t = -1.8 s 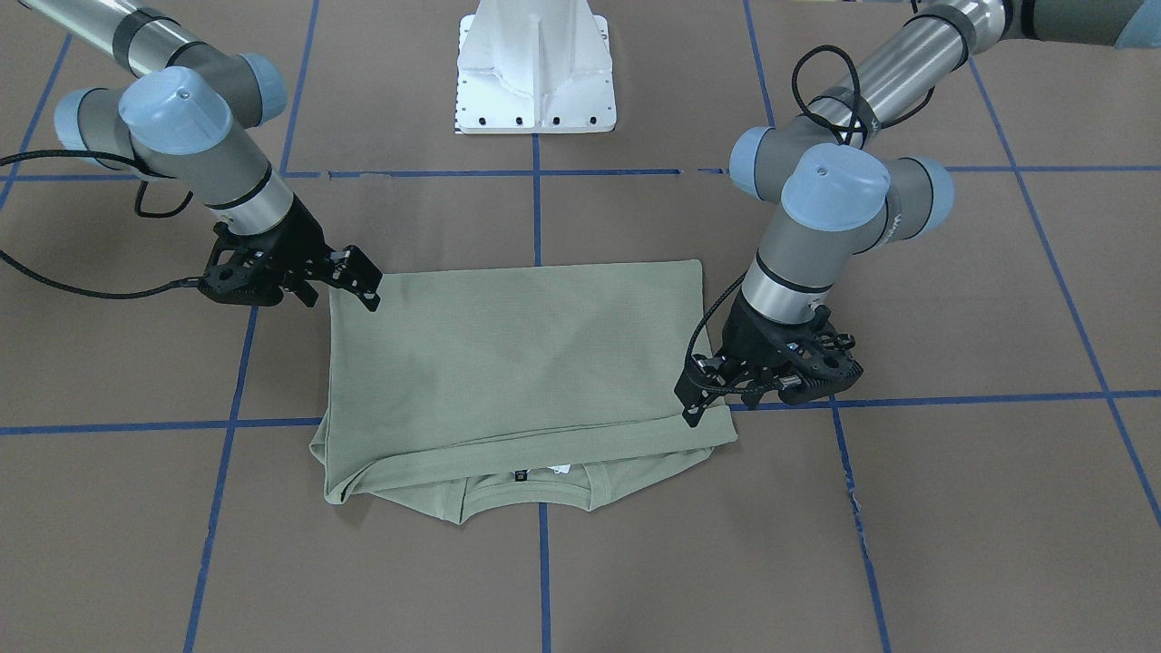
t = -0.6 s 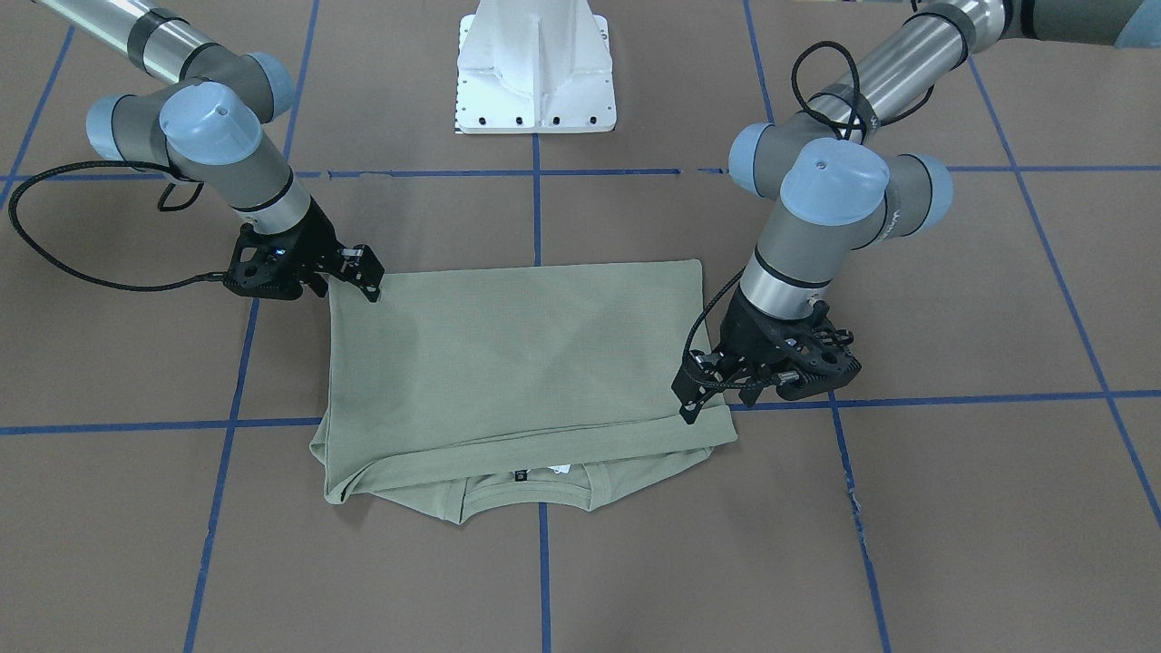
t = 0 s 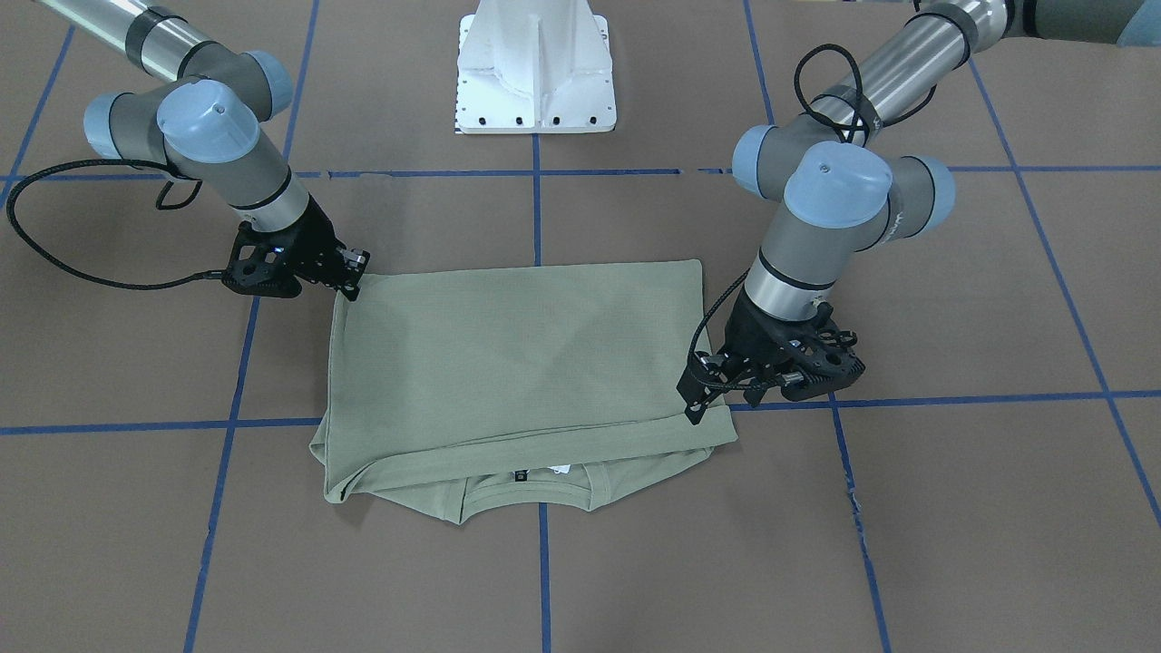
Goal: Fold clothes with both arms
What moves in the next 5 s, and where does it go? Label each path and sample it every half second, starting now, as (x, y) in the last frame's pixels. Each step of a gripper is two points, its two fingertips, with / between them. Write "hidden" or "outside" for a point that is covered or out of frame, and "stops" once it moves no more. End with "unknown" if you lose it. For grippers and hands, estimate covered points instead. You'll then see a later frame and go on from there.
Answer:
olive green T-shirt: (517, 383) (493, 357) (473, 317) (455, 276) (443, 249) stops
robot's left gripper: (747, 404)/(692, 418) (746, 402)/(692, 417) (746, 400)/(692, 415) (747, 398)/(693, 412) (714, 350)/(660, 359) (652, 268)/(606, 283) (641, 233)/(598, 255) (642, 236)/(601, 258) (642, 243)/(605, 262) (642, 249)/(609, 266) (635, 255)/(616, 265)
robot's right gripper: (356, 297)/(350, 296) (343, 250)/(341, 250) (372, 138)/(370, 138) (399, 81)/(381, 84) (404, 106)/(354, 113) (369, 159)/(316, 165) (362, 175)/(307, 185) (364, 172)/(309, 184) (355, 172)/(300, 184) (350, 175)/(295, 186) (347, 177)/(292, 188)

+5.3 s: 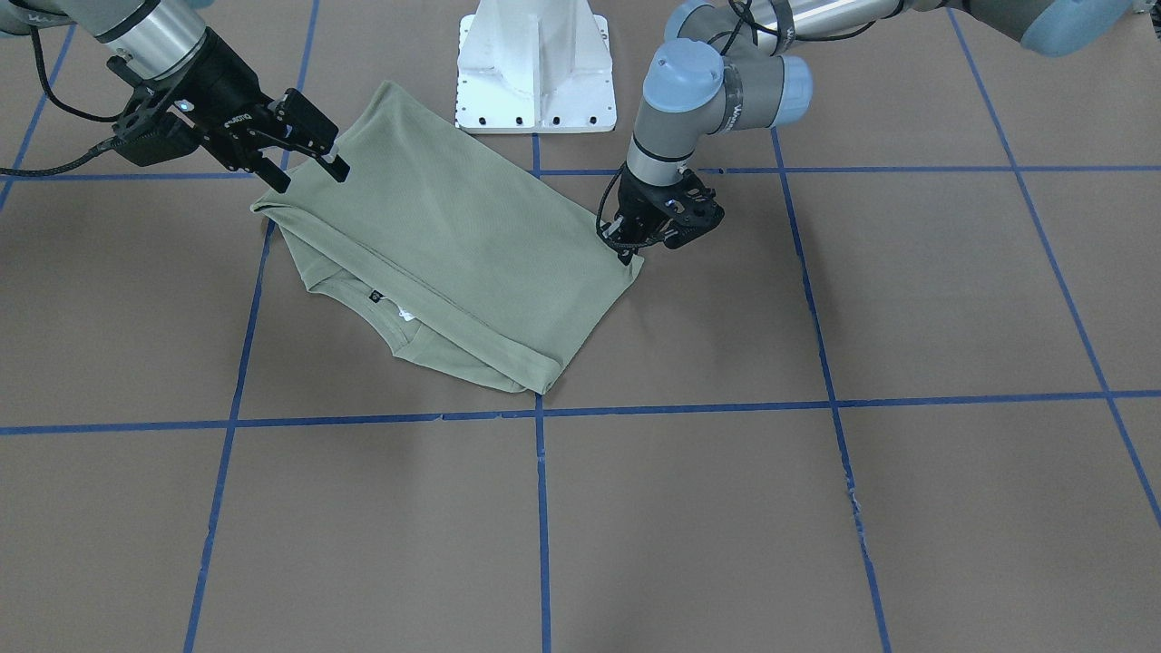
olive green T-shirt: (443, 249) (463, 265) (478, 287) (489, 317) (500, 350) (503, 362) (504, 369) stops
robot's left gripper: (626, 261)/(625, 262) (637, 282)/(636, 283) (649, 330)/(647, 331) (654, 394)/(652, 395) (634, 463)/(631, 463) (601, 509)/(598, 509) (596, 520)/(579, 523) (648, 538)/(579, 550) (697, 470)/(631, 478) (740, 375)/(670, 375) (738, 348)/(667, 345)
robot's right gripper: (342, 179)/(288, 190) (331, 186)/(277, 196) (329, 192)/(274, 201) (327, 198)/(273, 205) (326, 195)/(271, 203) (321, 195)/(266, 203) (320, 194)/(265, 201) (323, 198)/(269, 205) (377, 218)/(315, 224) (440, 234)/(375, 246) (451, 234)/(391, 248)

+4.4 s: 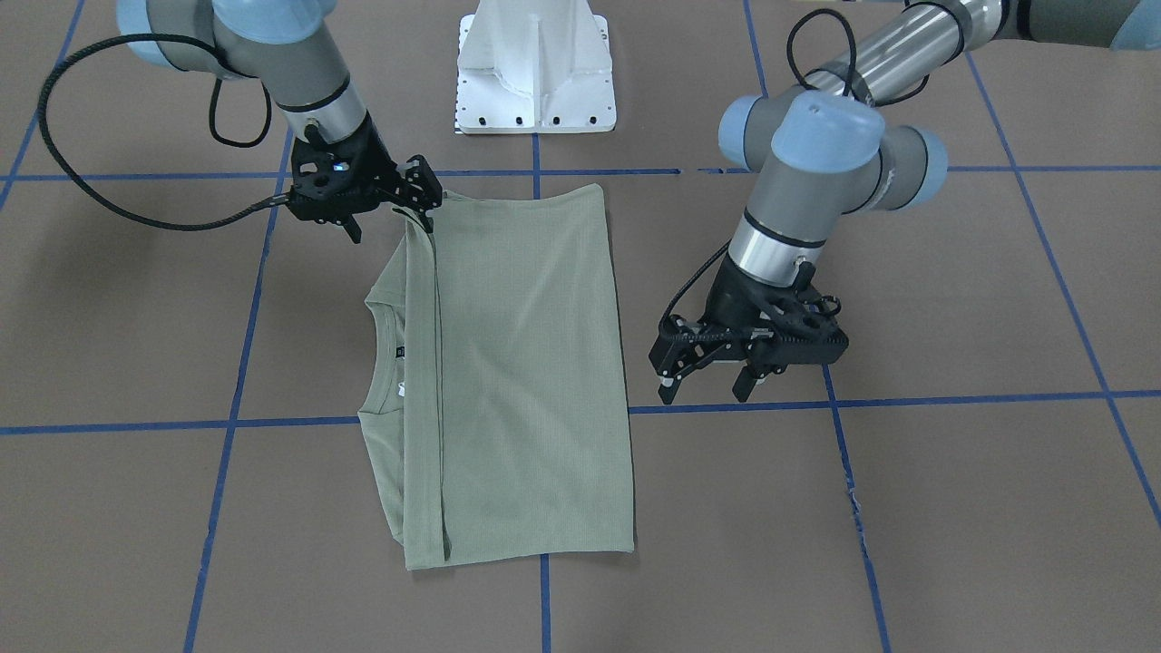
olive green T-shirt: (504, 375) (504, 375) (504, 375) (504, 375) (504, 375) (503, 375) (495, 371) (487, 368) stops
robot's left gripper: (734, 400)/(666, 402) (738, 350)/(668, 347) (737, 348)/(667, 345) (737, 349)/(667, 347) (735, 348)/(665, 345) (731, 345)/(660, 341) (725, 344)/(654, 339) (724, 344)/(654, 339) (727, 345)/(656, 340) (722, 343)/(650, 337) (717, 342)/(644, 335)
robot's right gripper: (429, 230)/(363, 240) (450, 236)/(390, 250) (447, 231)/(388, 244) (439, 231)/(380, 242) (434, 232)/(376, 243) (423, 238)/(364, 248) (379, 246)/(319, 253) (342, 248)/(279, 256) (358, 267)/(292, 281) (426, 305)/(363, 320) (408, 302)/(346, 316)

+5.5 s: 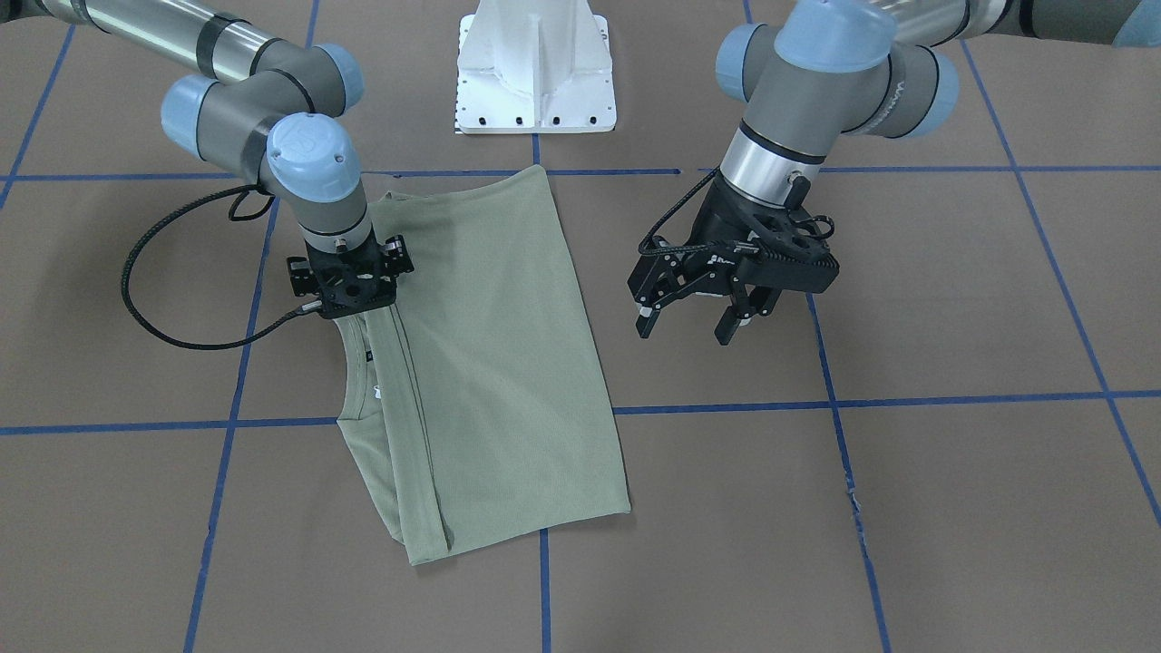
robot's right gripper: (392, 285)/(330, 299) (383, 270)/(322, 285) (387, 264)/(327, 279) (376, 269)/(315, 284) (348, 289)/(284, 304) (321, 306)/(255, 320) (375, 319)/(308, 337) (399, 326)/(335, 345) (392, 334)/(328, 352) (374, 349)/(308, 366) (335, 367)/(266, 383)

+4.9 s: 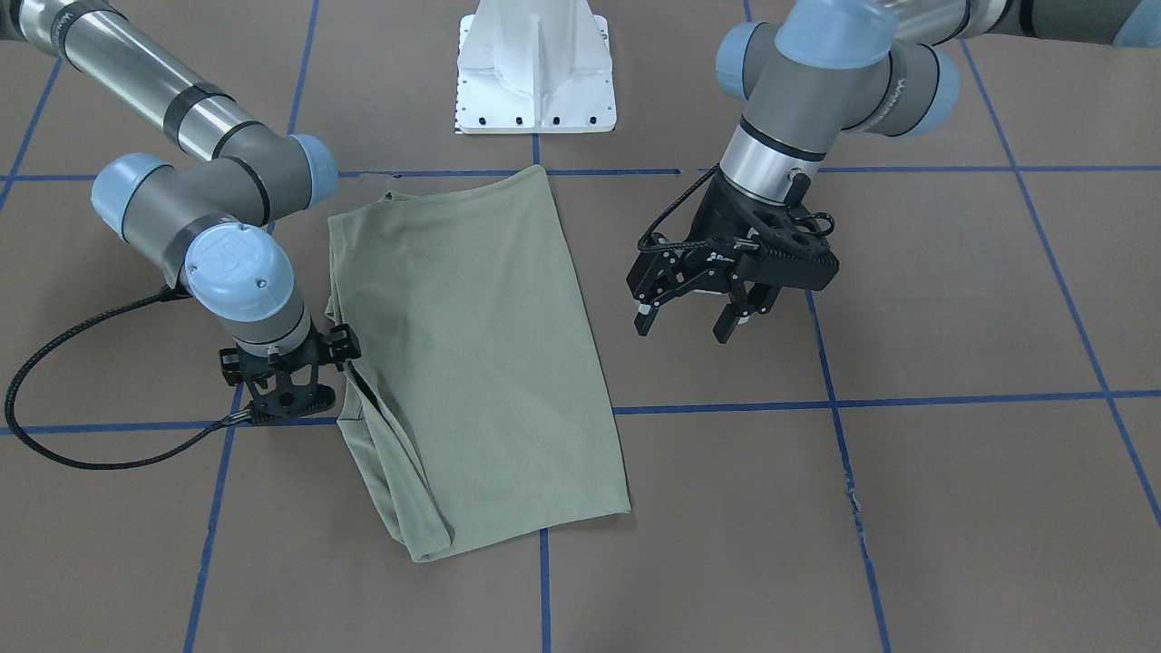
robot's right gripper: (338, 366)/(270, 382) (349, 376)/(278, 393) (398, 384)/(330, 403) (395, 388)/(328, 407) (362, 413)/(293, 432) (331, 438)/(258, 458) (413, 457)/(340, 481) (449, 481)/(379, 506) (434, 493)/(365, 517) (398, 515)/(325, 537) (345, 548)/(264, 569)

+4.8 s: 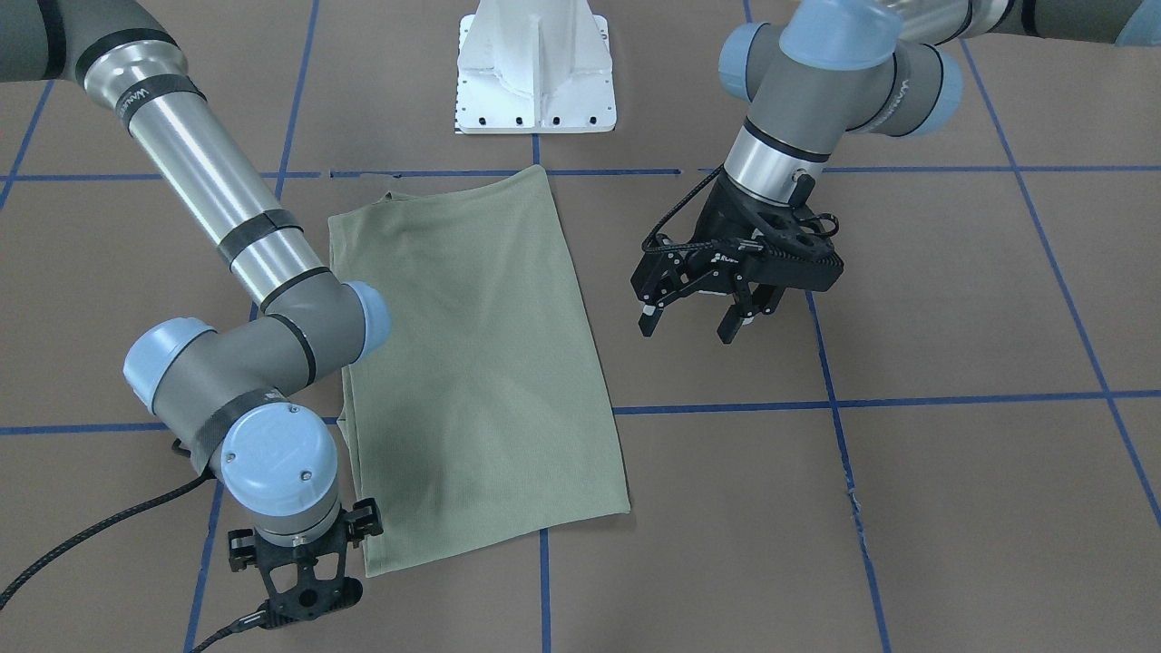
robot's left gripper: (720, 340)/(647, 332) (700, 330)/(631, 323) (608, 236)/(554, 235) (567, 183)/(518, 189) (553, 182)/(506, 191) (550, 180)/(505, 190) (546, 179)/(507, 188) (541, 182)/(511, 189) (530, 196)/(526, 197) (544, 192)/(541, 193) (564, 170)/(561, 171)
robot's right gripper: (358, 538)/(280, 558) (363, 539)/(282, 563) (372, 463)/(297, 488) (366, 423)/(294, 444) (366, 420)/(294, 440) (367, 420)/(295, 440) (368, 420)/(296, 440) (368, 421)/(295, 441) (368, 420)/(295, 441) (385, 390)/(316, 405) (427, 329)/(363, 329)

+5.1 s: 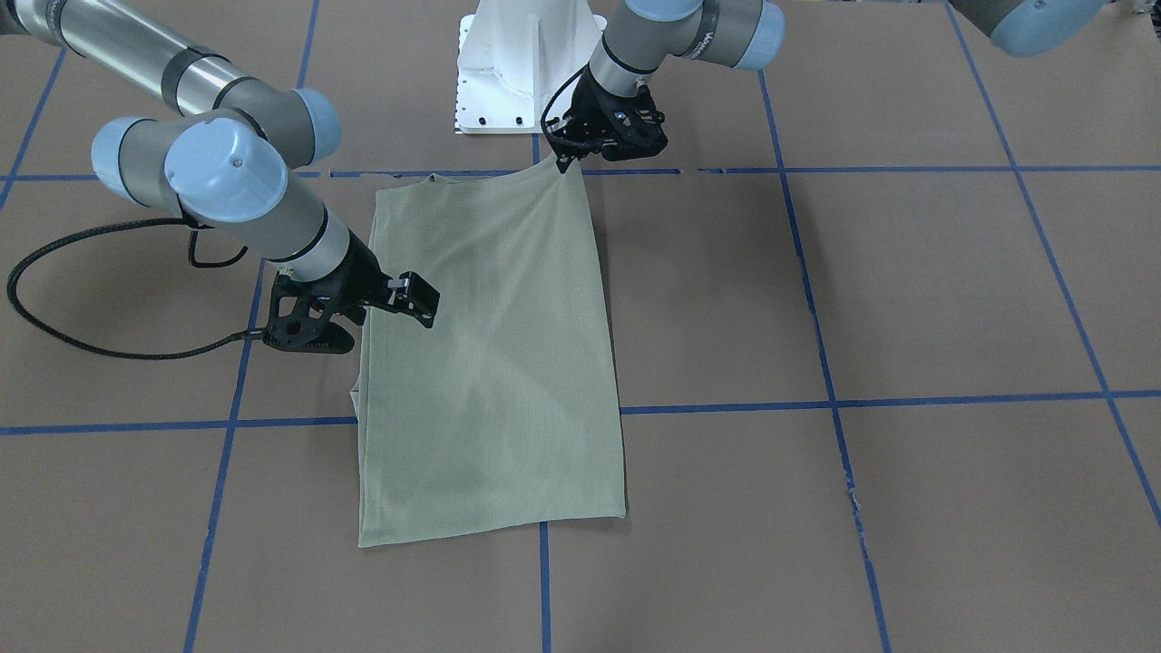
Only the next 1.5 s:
robot's right gripper: (429, 321)/(367, 320) (431, 259)/(378, 243) (450, 215)/(404, 192) (451, 205)/(406, 182)

